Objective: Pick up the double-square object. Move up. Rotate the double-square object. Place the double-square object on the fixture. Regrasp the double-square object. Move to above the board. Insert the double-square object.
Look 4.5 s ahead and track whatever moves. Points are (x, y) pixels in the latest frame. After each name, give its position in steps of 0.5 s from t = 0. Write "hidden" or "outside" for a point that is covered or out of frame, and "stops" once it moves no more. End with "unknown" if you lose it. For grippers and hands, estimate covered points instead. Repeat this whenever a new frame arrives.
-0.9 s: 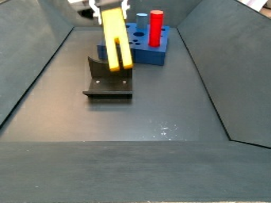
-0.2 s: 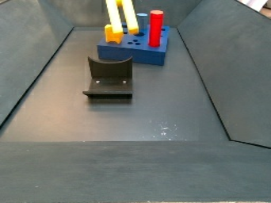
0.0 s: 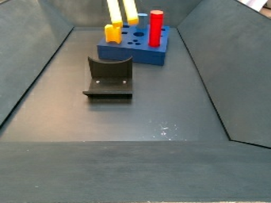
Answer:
yellow double-square object: (120, 2) hidden hidden hidden hidden hidden (131, 2) (126, 9) (124, 12) (122, 13)

